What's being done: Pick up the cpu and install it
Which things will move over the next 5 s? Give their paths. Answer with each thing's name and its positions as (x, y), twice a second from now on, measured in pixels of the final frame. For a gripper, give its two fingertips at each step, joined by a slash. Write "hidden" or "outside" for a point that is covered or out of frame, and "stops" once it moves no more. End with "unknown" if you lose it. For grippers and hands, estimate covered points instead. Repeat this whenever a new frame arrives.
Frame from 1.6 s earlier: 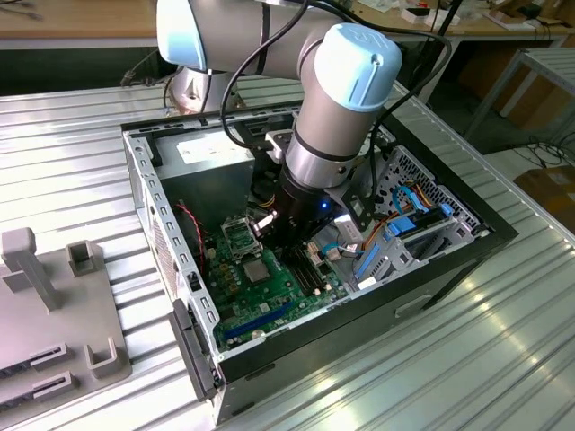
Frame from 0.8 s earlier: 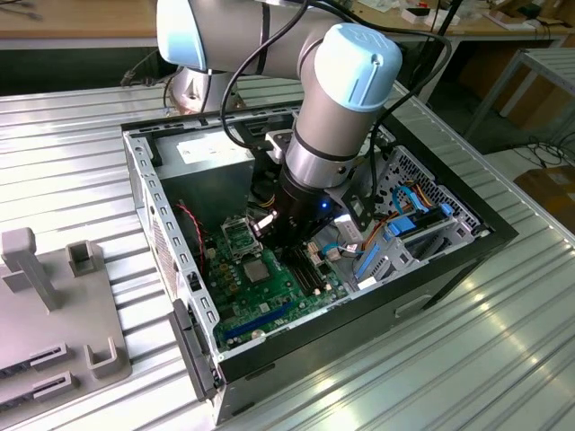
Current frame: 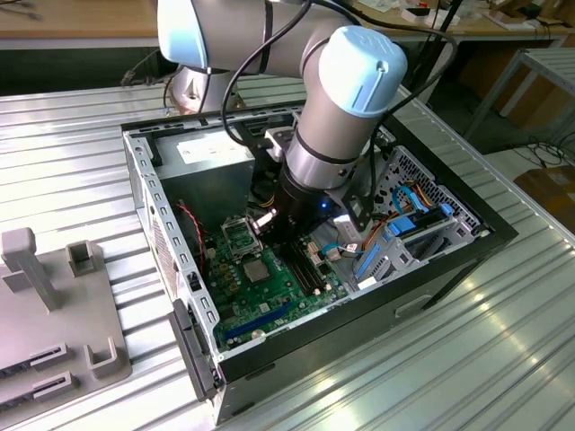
gripper: (278, 251)/(278, 252) (276, 245)/(276, 245) (277, 241)/(276, 241) (279, 237)/(279, 237) (277, 231)/(276, 231) (273, 223)/(272, 223) (271, 219)/(271, 219) (270, 219)/(269, 219) (269, 217)/(268, 217) (264, 215)/(264, 215) (262, 215)/(262, 215)

